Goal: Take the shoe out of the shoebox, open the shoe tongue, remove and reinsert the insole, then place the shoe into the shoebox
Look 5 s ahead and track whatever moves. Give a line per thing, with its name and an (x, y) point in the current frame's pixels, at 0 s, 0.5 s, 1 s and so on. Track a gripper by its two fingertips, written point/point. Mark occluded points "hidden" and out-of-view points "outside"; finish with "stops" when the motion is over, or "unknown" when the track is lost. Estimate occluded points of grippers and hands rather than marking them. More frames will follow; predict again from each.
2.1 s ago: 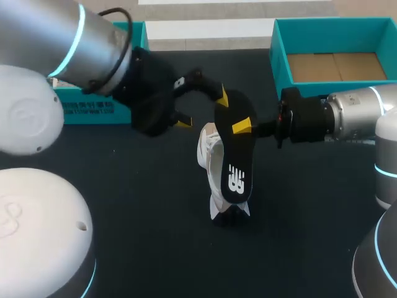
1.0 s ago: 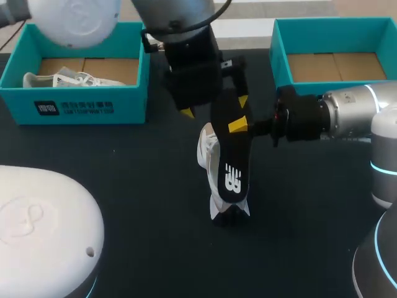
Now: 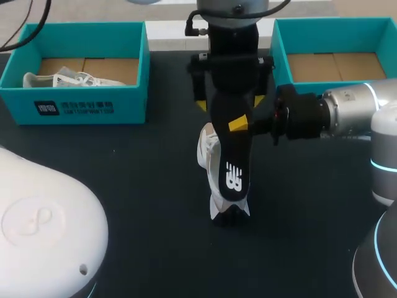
black insole with white logo: (232, 142) (233, 142) (234, 142) (235, 142) (237, 141) (239, 141) (236, 141) (233, 141) (226, 141) (221, 142) (220, 144)
robot's left gripper: (251, 105)/(208, 109) (259, 99)/(215, 107) (247, 91)/(206, 107) (230, 94)/(194, 116) (225, 94)/(195, 120) (215, 99)/(191, 126) (207, 103)/(192, 130) (204, 111)/(196, 137) (210, 112)/(205, 136) (216, 113)/(215, 124) (223, 118)/(222, 124)
robot's right gripper: (229, 131)/(229, 132) (230, 132)/(230, 133) (230, 132)/(230, 133) (232, 131)/(232, 132) (235, 132)/(235, 133) (238, 129)/(238, 130) (240, 128)/(240, 130) (236, 129)/(236, 131) (223, 130)/(222, 131) (217, 131)/(217, 132) (217, 130)/(217, 132)

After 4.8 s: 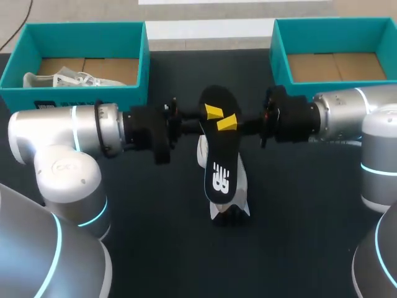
black insole with white logo: (220, 143) (221, 145) (216, 145) (207, 140) (205, 138) (199, 138) (192, 138) (188, 142) (189, 151) (196, 164) (207, 176)
robot's left gripper: (222, 116)/(221, 124) (224, 120)/(223, 122) (219, 122)/(219, 124) (211, 120)/(210, 123) (209, 119)/(209, 121) (209, 119)/(209, 121) (206, 124)/(206, 127) (198, 140)/(198, 143) (199, 143)/(199, 146) (208, 162)/(208, 165) (218, 172)/(218, 175)
robot's right gripper: (217, 130)/(217, 132) (218, 131)/(218, 133) (231, 129)/(232, 145) (249, 127)/(259, 135) (247, 131)/(266, 130) (251, 141)/(266, 122) (257, 147)/(266, 115) (257, 169)/(261, 134) (256, 170)/(258, 135) (269, 176)/(263, 141) (269, 180)/(261, 147)

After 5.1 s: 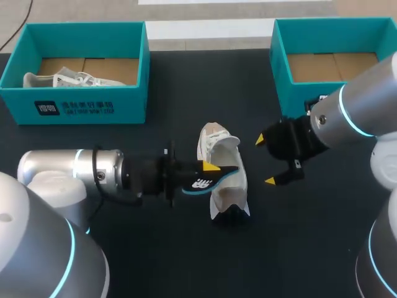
black insole with white logo: (210, 177) (218, 176) (221, 177) (224, 180) (226, 178) (227, 177) (228, 177) (229, 177) (230, 177) (229, 175) (228, 171)
robot's left gripper: (220, 173)/(220, 175) (227, 172)/(227, 175) (228, 174)/(228, 177) (229, 177)/(230, 180) (229, 176)/(229, 178) (230, 174)/(230, 177) (230, 175)/(230, 177) (231, 168)/(231, 179) (231, 168)/(231, 179) (227, 178)/(227, 180) (224, 175)/(224, 177)
robot's right gripper: (268, 181)/(260, 148) (263, 184)/(252, 152) (257, 182)/(247, 151) stops

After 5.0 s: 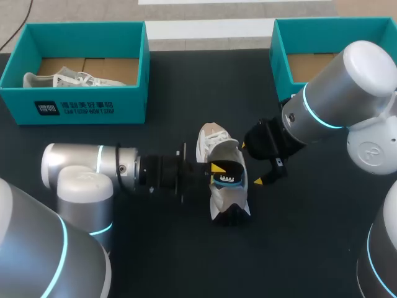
black insole with white logo: (228, 171) (228, 172) (227, 169) (227, 168) (226, 166) stops

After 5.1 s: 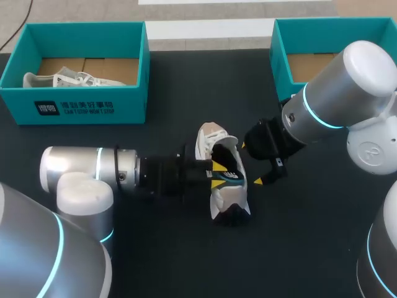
robot's left gripper: (226, 173)/(225, 181) (224, 180)/(224, 181) (223, 168)/(222, 182) (221, 162)/(219, 177) (213, 141)/(207, 162) (216, 132)/(196, 158) (220, 131)/(189, 154) (221, 132)/(189, 152) (217, 142)/(196, 151) (214, 151)/(214, 151) (216, 149)/(216, 149)
robot's right gripper: (257, 182)/(246, 151) (257, 182)/(246, 151) (257, 182)/(246, 151) (257, 182)/(246, 151) (257, 182)/(246, 151) (257, 182)/(246, 151) (274, 170)/(264, 139) (302, 154)/(291, 123) (312, 147)/(301, 115) stops

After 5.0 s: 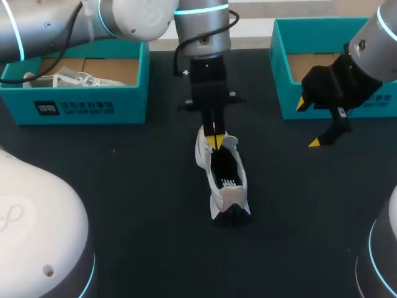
robot's left gripper: (216, 149)/(216, 149) (224, 168)/(224, 168) (225, 176)/(225, 176) (227, 187)/(226, 187) (231, 186)/(231, 186) (231, 198)/(231, 198) (230, 173)/(229, 173) (222, 167)/(222, 167) (228, 167)/(211, 168) (236, 168)/(203, 171) (236, 163)/(202, 168)

